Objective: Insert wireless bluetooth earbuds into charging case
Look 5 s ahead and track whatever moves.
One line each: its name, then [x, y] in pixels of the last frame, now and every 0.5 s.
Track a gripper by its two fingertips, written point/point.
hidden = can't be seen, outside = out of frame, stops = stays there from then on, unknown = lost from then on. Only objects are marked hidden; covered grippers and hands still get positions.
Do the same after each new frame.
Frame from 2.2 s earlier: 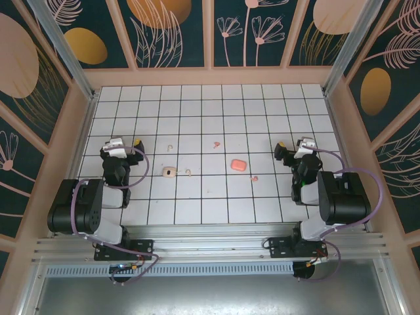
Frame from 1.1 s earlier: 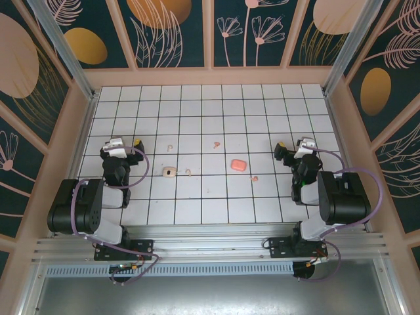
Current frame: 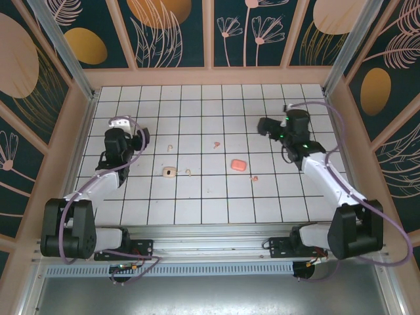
pink charging case: [238, 165] [238, 165] [238, 165] [238, 165] [235, 162] [229, 156] [214, 139] [207, 138] [200, 138] [198, 138] [201, 140]
robot's left gripper: [128, 130]/[143, 128] [134, 143]/[148, 141] [132, 144]/[146, 142] [131, 145]/[145, 142] [131, 145]/[145, 142] [148, 140]/[159, 141] [181, 139]/[190, 147] [194, 135]/[203, 146] [193, 131]/[203, 141] [197, 134]/[201, 138] [200, 138]/[203, 142]
robot's right gripper: [264, 122]/[286, 125] [237, 153]/[254, 154] [232, 161]/[251, 162] [230, 165]/[247, 165] [230, 165]/[244, 165] [221, 153]/[233, 156] [208, 131]/[215, 134] [199, 129]/[204, 132] [196, 132]/[201, 135] [196, 133]/[201, 136] [205, 136]/[214, 133]

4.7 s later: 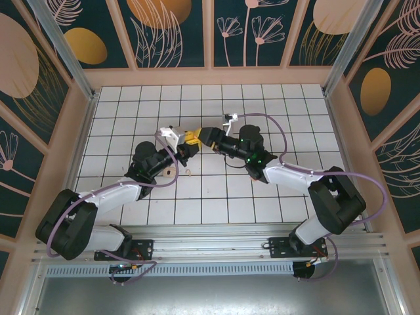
pink charging case: [198, 138] [203, 142] [213, 149] [213, 150] [213, 151] [213, 153] [212, 157] [212, 161] stops
robot's left gripper: [198, 134]/[201, 138] [203, 141]/[205, 144] [211, 146]/[212, 151] [212, 149]/[212, 154] [212, 150]/[212, 155] [211, 143]/[213, 155] [207, 156]/[209, 166] [207, 158]/[208, 163] [209, 161]/[210, 165] [210, 161]/[210, 165] [209, 157]/[210, 167]
robot's right gripper: [195, 133]/[201, 136] [217, 133]/[227, 123] [225, 157]/[229, 140] [221, 157]/[221, 143] [217, 155]/[216, 150] [221, 151]/[221, 147] [213, 159]/[212, 155] [214, 165]/[213, 154] [218, 169]/[217, 158] [215, 166]/[215, 159] [216, 164]/[215, 159]

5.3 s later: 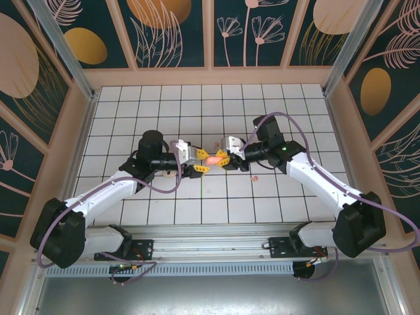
pink charging case: [215, 160] [212, 161] [211, 161] [212, 160] [213, 161] [212, 159] [209, 154] stops
robot's left gripper: [210, 157]/[210, 168] [210, 160]/[211, 169] [210, 162]/[210, 166] [210, 161]/[211, 165] [211, 163]/[211, 167] [211, 162]/[212, 166] [208, 157]/[209, 161] stops
robot's right gripper: [216, 162]/[216, 158] [213, 163]/[213, 159] [213, 165]/[212, 156] [215, 162]/[214, 153] [217, 155]/[217, 146] [222, 151]/[223, 141] [235, 148]/[241, 146] [248, 173]/[256, 178] [253, 181]/[261, 186] [250, 179]/[257, 183] [248, 172]/[254, 175]

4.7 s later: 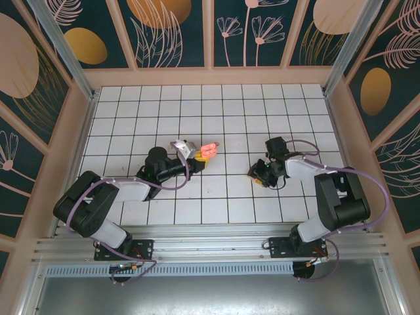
pink charging case: [209, 151] [208, 151] [208, 151] [208, 151] [207, 150] [207, 150] [207, 150] [207, 149] [207, 149] [207, 149] [198, 150]
robot's left gripper: [207, 155]/[209, 158] [206, 155]/[208, 158] [206, 155]/[208, 158] [206, 155]/[208, 158] [206, 155]/[208, 157] [206, 154]/[208, 157] [206, 154]/[208, 157] [206, 154]/[207, 157] [205, 154]/[207, 156] [205, 153]/[207, 156] [198, 155]/[200, 157]
robot's right gripper: [249, 176]/[255, 180] [247, 170]/[254, 174] [249, 165]/[257, 168] [247, 168]/[254, 171] [243, 162]/[250, 165] [248, 161]/[256, 163] [246, 168]/[253, 170] [247, 170]/[254, 171] [248, 173]/[253, 174] [250, 172]/[253, 173] [237, 175]/[240, 174]

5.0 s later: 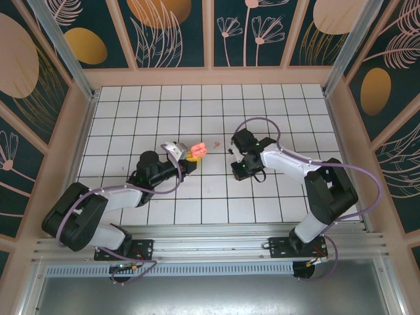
pink charging case: [198, 150] [190, 146] [190, 145] [190, 145] [190, 144] [190, 146] [191, 146] stops
robot's left gripper: [197, 155]/[199, 157] [189, 151]/[192, 153] [189, 149]/[191, 151] [190, 147]/[192, 150] [189, 149]/[191, 151] [189, 150]/[191, 153] [190, 151]/[192, 153] stops
robot's right gripper: [237, 175]/[239, 174] [226, 184]/[228, 182] [227, 188]/[229, 185] [227, 191]/[231, 185] [218, 175]/[227, 171] [229, 181]/[238, 183] [228, 190]/[235, 192] [228, 191]/[233, 192] [229, 188]/[233, 188] [228, 182]/[235, 183] [228, 183]/[235, 184]

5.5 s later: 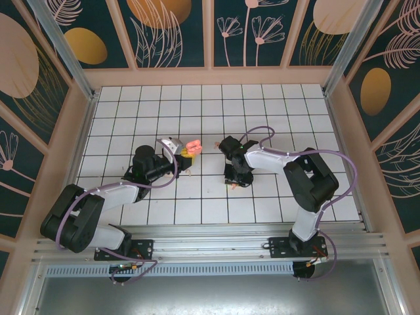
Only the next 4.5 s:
pink charging case: [194, 147] [194, 148] [202, 154] [206, 150] [207, 149] [206, 148] [203, 147] [199, 145] [191, 143] [184, 142]
pink earbud: [234, 186] [234, 184] hidden [213, 146] [211, 146] [209, 146] [205, 146] [202, 146] [193, 144] [186, 142]
robot's left gripper: [192, 152]/[195, 154] [193, 153]/[195, 155] [201, 157]/[202, 160] [206, 154]/[207, 157] [207, 153]/[208, 156] [206, 152]/[208, 155] [206, 151]/[208, 154] [200, 149]/[201, 152] [186, 148]/[188, 150] [183, 147]/[186, 149]
robot's right gripper: [229, 183]/[235, 184] [230, 180]/[235, 181] [223, 145]/[228, 145] [213, 143]/[217, 140] [211, 145]/[215, 142] [209, 147]/[213, 143] [205, 150]/[212, 143] [214, 137]/[222, 132] [215, 139]/[223, 139] [213, 142]/[220, 142]

